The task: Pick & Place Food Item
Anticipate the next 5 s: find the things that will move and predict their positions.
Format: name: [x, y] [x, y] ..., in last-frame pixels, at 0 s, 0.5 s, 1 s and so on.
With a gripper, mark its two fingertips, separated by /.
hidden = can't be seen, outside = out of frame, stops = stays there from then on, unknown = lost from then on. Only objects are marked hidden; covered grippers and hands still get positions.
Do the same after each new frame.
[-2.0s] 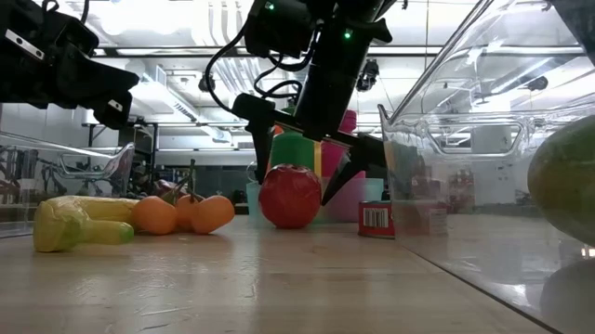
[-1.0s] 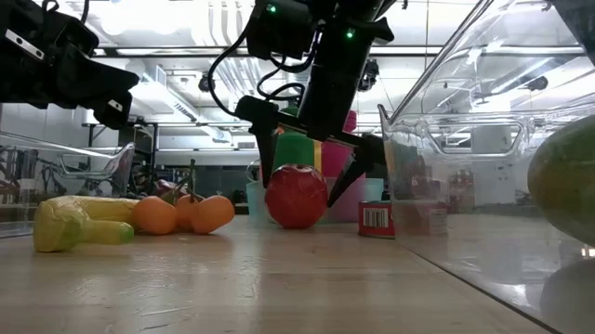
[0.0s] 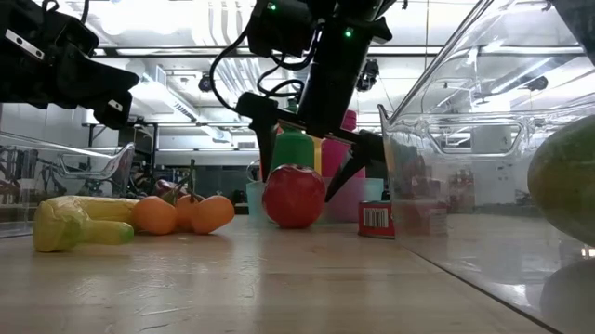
red pomegranate: [293, 197] [295, 197] [297, 197] [299, 197] [299, 197] [299, 188] [289, 126] [312, 22] hidden hidden [534, 18]
robot's right gripper: [267, 179]/[324, 198] [274, 181]/[320, 196] [277, 183]/[323, 197] [279, 184]/[324, 197] [280, 185]/[324, 197] [280, 179]/[324, 191] [267, 118]/[308, 129] [287, 5]/[321, 30] outside outside outside/[496, 30]

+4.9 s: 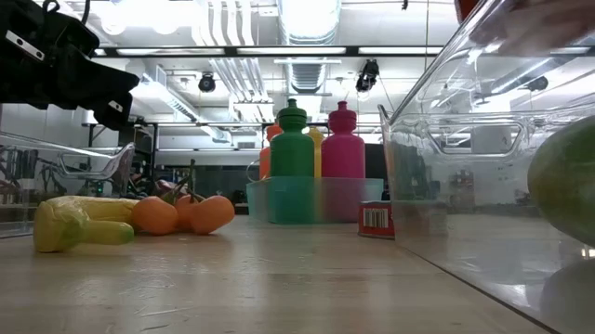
red pomegranate: [535, 0] [532, 91] [502, 122] [516, 171] [526, 168] [521, 170] stops
robot's right gripper: outside/[492, 18] [505, 36]/[469, 110] [484, 77]/[444, 130] [480, 58]/[438, 127] [482, 61]/[449, 133] outside/[410, 19] outside outside [177, 31]/[216, 66] [154, 95]/[199, 122] [164, 131]/[206, 151]

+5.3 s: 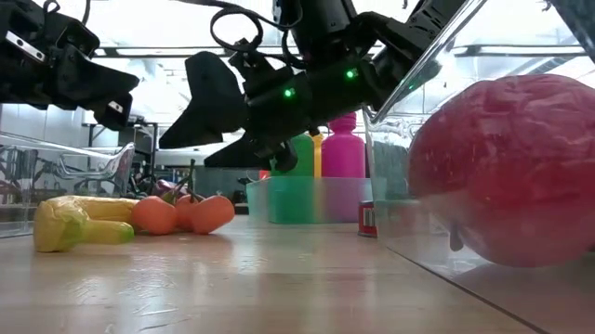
bunch of oranges: [183, 212] [183, 212] [183, 212] [183, 212] [180, 182] [177, 152] hidden hidden hidden hidden hidden
robot's right gripper: [164, 141]/[205, 160] [149, 162]/[185, 180] [162, 175]/[182, 184] [171, 174]/[179, 177] [175, 173]/[176, 174] [176, 131]/[176, 131] [208, 9]/[208, 9] outside outside outside outside

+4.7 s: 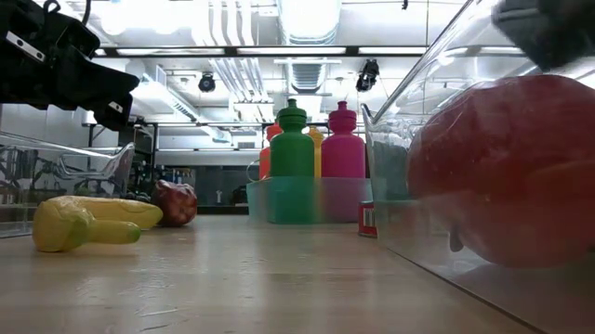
robot's left gripper: [137, 84]/[137, 84] [137, 84]/[137, 84] [137, 84]/[137, 84] [137, 83]/[137, 83] [137, 83]/[137, 83] [137, 84]/[137, 84] [137, 83]/[137, 83] [131, 73]/[131, 73] [125, 49]/[125, 49] [173, 56]/[173, 56] [179, 94]/[188, 88]

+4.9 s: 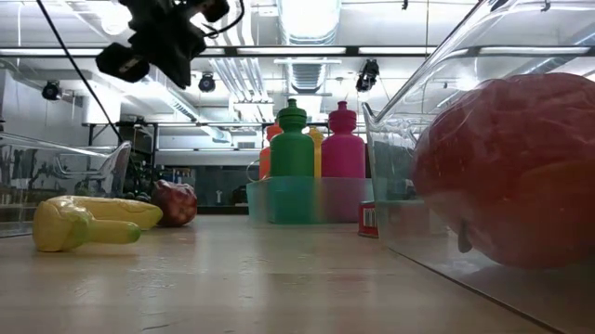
dark red apple: [173, 203] [173, 203] [173, 203] [173, 203] [173, 204] [176, 205] [203, 204] [210, 204] [211, 204] stops
robot's left gripper: [183, 89]/[187, 86] [176, 118]/[206, 106] [176, 149]/[209, 142] [166, 174]/[203, 172] [162, 179]/[199, 179] [160, 190]/[197, 191] [191, 188]/[226, 184] [191, 167]/[226, 163] [200, 176]/[236, 171] [193, 185]/[230, 182] [195, 177]/[231, 174]

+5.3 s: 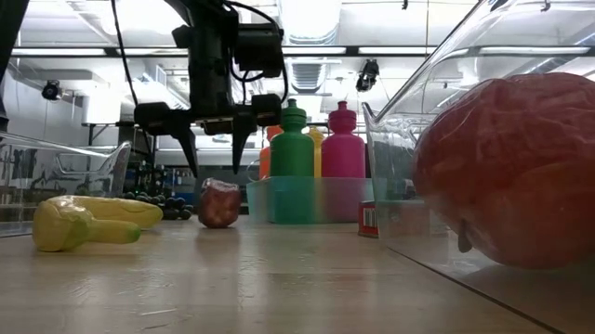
dark red apple: [218, 203] [215, 205] [216, 204] [217, 204] [217, 204] [216, 204] [215, 204] [218, 203] [218, 195] [235, 112] [245, 19]
robot's left gripper: [197, 176]/[234, 172] [203, 176]/[240, 171] [200, 177]/[237, 172] [201, 177]/[243, 171] [196, 180]/[246, 174] [194, 207]/[246, 198] [196, 214]/[234, 207] [200, 213]/[237, 206] [203, 205]/[239, 197] [224, 129]/[252, 110] [264, 28]/outside

